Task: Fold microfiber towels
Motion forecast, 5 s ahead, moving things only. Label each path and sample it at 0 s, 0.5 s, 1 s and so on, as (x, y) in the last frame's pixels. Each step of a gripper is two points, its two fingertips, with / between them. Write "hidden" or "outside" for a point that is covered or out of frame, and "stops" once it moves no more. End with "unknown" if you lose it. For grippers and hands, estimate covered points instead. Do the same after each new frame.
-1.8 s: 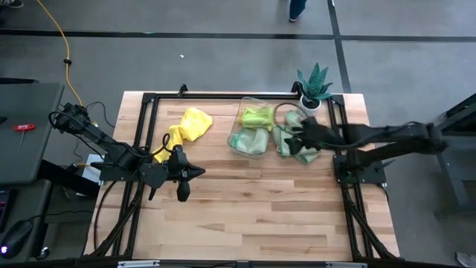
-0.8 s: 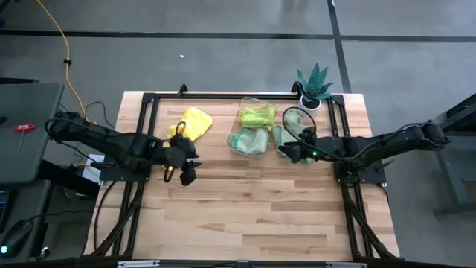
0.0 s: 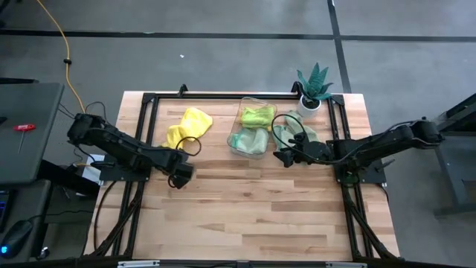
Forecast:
yellow microfiber towel: (184, 132) (185, 132) (195, 156) (221, 180) (221, 181) (221, 181) (221, 181) (221, 181) (220, 179) (216, 178) (215, 177)
robot's left gripper: (169, 166)/(174, 171) (172, 172)/(173, 173) (207, 189)/(208, 189) (229, 187)/(229, 187) (229, 192)/(229, 192) (225, 196)/(225, 196) (224, 195)/(224, 195) (224, 195)/(224, 195) (218, 188)/(220, 191) (214, 196)/(215, 201) (213, 203)/(215, 210)
robot's right gripper: (273, 153)/(279, 150) (273, 153)/(279, 150) (273, 153)/(279, 151) (271, 164)/(275, 161) (266, 196)/(269, 188) (247, 216)/(248, 204) (248, 214)/(249, 206) (246, 213)/(247, 210) (242, 214)/(242, 214) (226, 205)/(226, 205) (227, 204)/(227, 204)

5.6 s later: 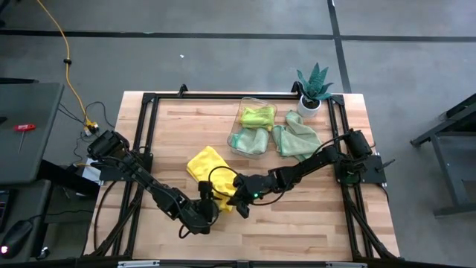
yellow microfiber towel: (214, 176) (218, 178) (222, 179) (226, 172) (229, 156) (226, 156) (194, 177) (205, 180) (225, 213) (220, 184) (244, 219)
robot's left gripper: (222, 199)/(221, 210) (222, 205)/(222, 205) (205, 194)/(205, 194) (193, 159)/(193, 159) (188, 128)/(188, 128) (185, 140)/(185, 140) (172, 159)/(172, 159) (196, 165)/(196, 165) (227, 181)/(227, 181) (214, 166)/(214, 166) (249, 212)/(249, 212)
robot's right gripper: (227, 204)/(227, 204) (227, 203)/(227, 203) (250, 189)/(250, 189) (270, 165)/(270, 165) (273, 141)/(273, 141) (284, 146)/(284, 146) (293, 156)/(293, 156) (289, 153)/(289, 153) (288, 151)/(288, 151) (288, 151)/(288, 151) (286, 145)/(286, 145)

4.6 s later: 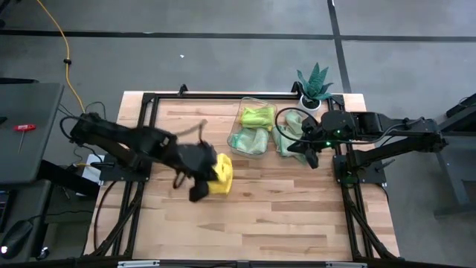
yellow microfiber towel: (219, 174) (250, 231) (254, 194) (248, 187) (246, 187) (245, 187) (244, 187) (245, 187) stops
robot's left gripper: (218, 177)/(218, 177) (252, 198)/(252, 198) (225, 155)/(225, 155) (213, 174)/(213, 175) (205, 172)/(204, 178) (202, 172)/(201, 180) (236, 191)/(235, 199) (252, 195)/(251, 205) (263, 189)/(262, 199) (262, 195)/(261, 204) (263, 201)/(263, 201)
robot's right gripper: (287, 149)/(287, 149) (286, 145)/(286, 145) (281, 152)/(281, 152) (277, 192)/(278, 189) (271, 202)/(270, 195) (270, 198)/(269, 197) (267, 198)/(267, 198) (269, 204)/(269, 204) (280, 210)/(280, 210) (278, 209)/(278, 209) (277, 208)/(277, 208)

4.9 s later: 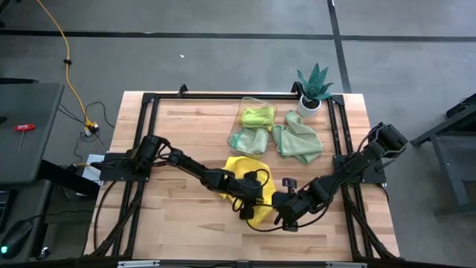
yellow microfiber towel: (248, 189) (248, 189) (247, 188) (248, 189) (249, 190) (247, 186) (237, 171) (222, 148) (240, 152) (244, 149) (243, 141)
robot's left gripper: (263, 199)/(263, 202) (267, 199)/(267, 201) (265, 190)/(264, 200) (263, 195)/(262, 204) (264, 203)/(264, 203) (258, 192)/(258, 192) (231, 157)/(231, 157) (200, 114)/(200, 114) (215, 130)/(215, 130) (210, 122)/(210, 122) (207, 111)/(207, 111)
robot's right gripper: (277, 208)/(277, 208) (276, 207)/(276, 207) (276, 207)/(276, 207) (275, 207)/(275, 207) (275, 207)/(275, 207) (275, 206)/(275, 206) (268, 186)/(268, 186) (273, 139)/(273, 139) (282, 134)/(282, 134) (285, 126)/(285, 126) (291, 126)/(291, 126)

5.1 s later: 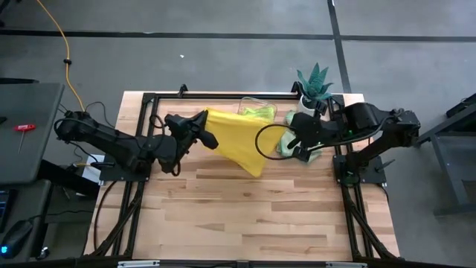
yellow microfiber towel: (242, 138) (238, 130) (244, 136) (240, 153) (231, 170) (222, 194) (223, 199) (224, 203) (225, 205) (221, 209) (219, 211)
robot's left gripper: (207, 110)/(207, 110) (216, 95)/(216, 95) (220, 106)/(220, 106) (217, 141)/(217, 141) (222, 194)/(222, 194) (203, 224)/(203, 224) (198, 226)/(199, 229) (189, 234)/(189, 243) (210, 206)/(211, 211) (203, 221)/(203, 221) (199, 222)/(199, 222)
robot's right gripper: (291, 129)/(291, 129) (292, 122)/(292, 122) (288, 128)/(288, 128) (287, 150)/(287, 150) (273, 181)/(273, 181) (266, 214)/(266, 214) (261, 223)/(261, 223) (258, 228)/(258, 219) (262, 187)/(263, 184) (253, 189)/(253, 189) (227, 203)/(227, 203)

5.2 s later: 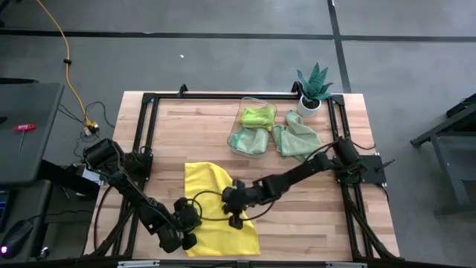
yellow microfiber towel: (219, 211) (219, 211) (219, 211) (219, 211) (221, 210) (225, 209) (226, 207) (226, 205) (228, 207) (231, 211) (236, 207)
robot's left gripper: (199, 222)/(199, 222) (200, 222)/(200, 222) (201, 223)/(201, 223) (202, 223)/(202, 223) (200, 224)/(200, 224) (204, 218)/(204, 218) (205, 216)/(205, 216) (204, 194)/(204, 194) (206, 179)/(206, 179) (208, 178)/(208, 178) (209, 182)/(209, 182)
robot's right gripper: (222, 209)/(222, 209) (251, 196)/(251, 196) (245, 202)/(246, 196) (234, 191)/(238, 183) (248, 175)/(248, 175) (258, 173)/(258, 172) (263, 176)/(265, 171) (258, 195)/(259, 185) (250, 223)/(251, 218) (260, 230)/(260, 230) (264, 217)/(264, 217)

